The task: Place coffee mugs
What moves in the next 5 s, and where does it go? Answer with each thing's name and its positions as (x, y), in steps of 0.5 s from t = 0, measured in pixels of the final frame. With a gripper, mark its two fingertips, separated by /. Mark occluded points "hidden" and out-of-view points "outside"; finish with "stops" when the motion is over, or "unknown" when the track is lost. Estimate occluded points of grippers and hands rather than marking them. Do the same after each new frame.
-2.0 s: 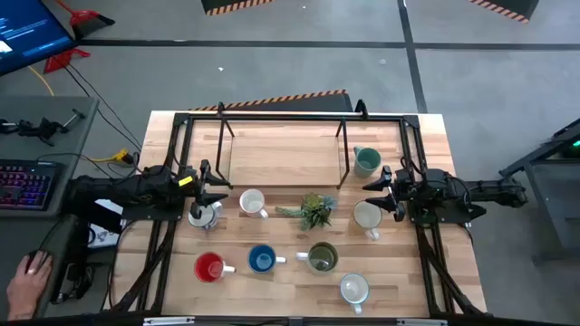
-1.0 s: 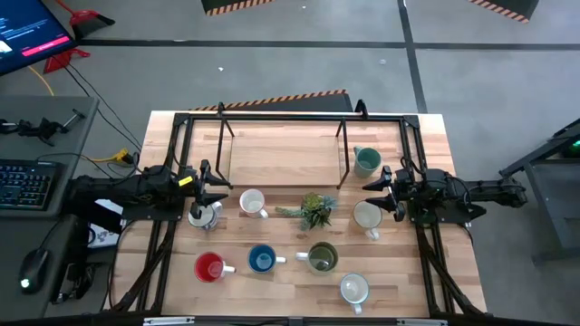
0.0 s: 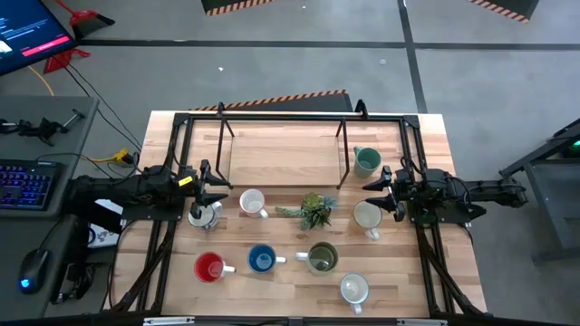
robot's left gripper: (230, 185)/(229, 195) (230, 183)/(228, 193) (228, 176)/(226, 184) (228, 173)/(227, 181) (230, 175)/(229, 184) (218, 159)/(218, 169) (211, 155)/(212, 167) (216, 170)/(214, 181) (201, 187)/(202, 195) (191, 195)/(195, 203) (195, 198)/(199, 207)
robot's right gripper: (365, 199)/(362, 189) (365, 199)/(362, 189) (365, 198)/(362, 188) (365, 198)/(362, 187) (364, 194)/(362, 184) (366, 186)/(364, 177) (367, 186)/(365, 177) (367, 188)/(364, 179) (369, 194)/(364, 186) stops

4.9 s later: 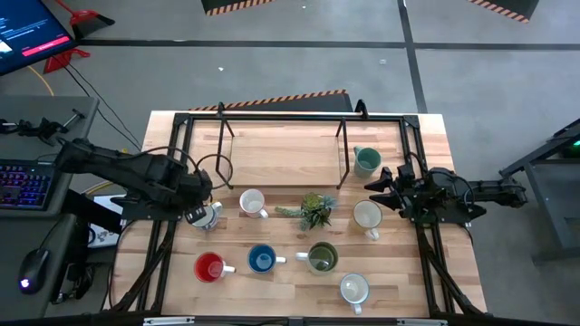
white mug with blue pattern: (205, 216) (205, 216) (205, 216) (205, 216) (205, 216) (207, 217) (212, 218) (214, 216) (248, 186) (259, 155) (266, 151)
robot's left gripper: (194, 197)/(199, 206) (199, 196)/(203, 205) (203, 200)/(206, 210) (208, 200)/(209, 210) (209, 199)/(210, 209) (209, 205)/(209, 205) (208, 201)/(208, 201) (208, 205)/(208, 205) (243, 173)/(243, 173) (252, 142)/(252, 142) (253, 139)/(253, 139)

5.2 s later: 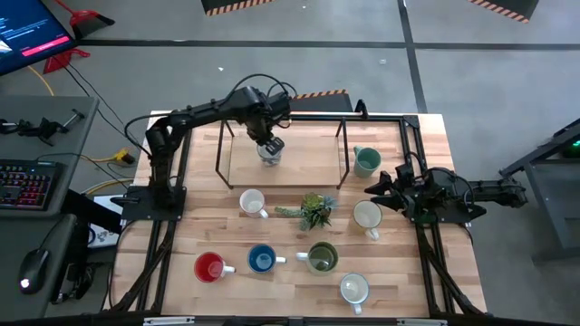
robot's left gripper: (261, 142)/(261, 142) (265, 144)/(268, 146) (264, 145)/(270, 150) (264, 130)/(269, 137) (247, 156)/(249, 165) (191, 194)/(192, 203) (203, 211)/(201, 220) (220, 226)/(216, 234) (221, 222)/(218, 230) stops
robot's right gripper: (370, 198)/(365, 191) (371, 200)/(365, 192) (371, 202)/(365, 194) (371, 202)/(365, 194) (371, 202)/(365, 193) (370, 202)/(364, 194) (376, 179)/(370, 174) (383, 154)/(381, 149) (382, 148)/(393, 144) (383, 154)/(394, 152) (370, 162)/(381, 162)

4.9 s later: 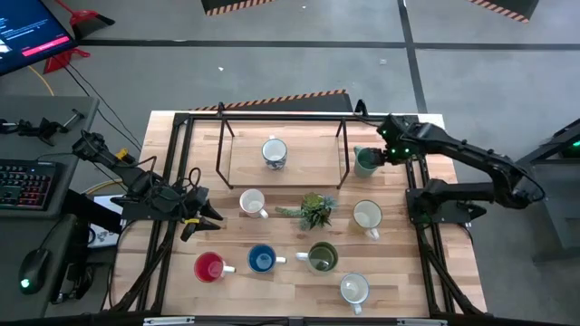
teal green mug: (366, 161) (364, 161) (368, 140) (372, 119) (357, 105) (324, 112) (307, 132) (304, 143) stops
robot's right gripper: (374, 162)/(385, 162) (364, 163)/(375, 162) (369, 160)/(372, 160) (387, 134)/(387, 134) (364, 102)/(364, 102) (333, 104)/(333, 104) (316, 130)/(316, 130) (311, 137)/(311, 137) stops

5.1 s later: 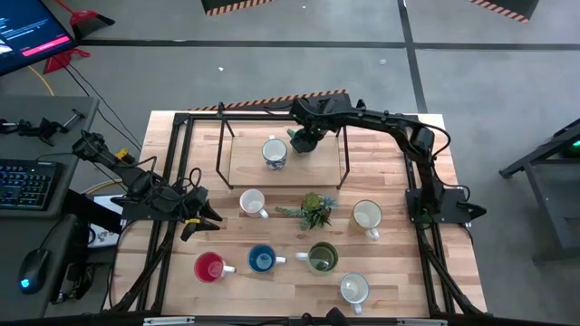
white mug with blue pattern: (275, 154) (275, 154) (275, 154) (275, 154) (275, 154) (275, 154) (275, 154) (274, 154) (270, 152) (265, 150) (260, 146)
robot's right gripper: (309, 138)/(309, 138) (307, 139)/(308, 138) (304, 141)/(309, 136) (299, 124)/(305, 119) (288, 151)/(292, 145) (287, 160)/(290, 156) (285, 158)/(287, 154) (284, 163)/(286, 159) (279, 163)/(282, 159) (274, 156)/(277, 152) (272, 151)/(274, 148)

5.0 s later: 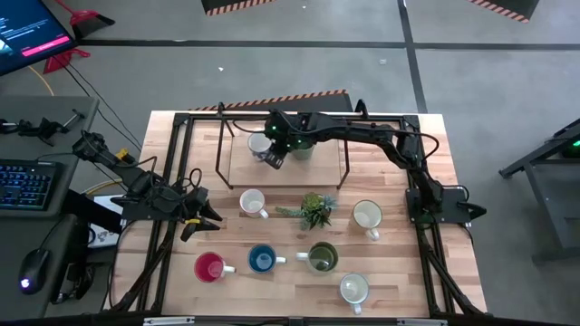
white mug with blue pattern: (260, 146) (258, 144) (256, 143) (253, 141) (253, 141) (251, 141) (250, 141) (248, 141) (246, 140) (244, 139) (241, 139)
robot's right gripper: (271, 151)/(274, 148) (268, 149)/(271, 145) (268, 150)/(270, 146) (264, 146)/(267, 142) (269, 143)/(272, 140) (267, 140)/(268, 138) (262, 140)/(263, 139) (260, 146)/(261, 144) (257, 146)/(257, 145) stops

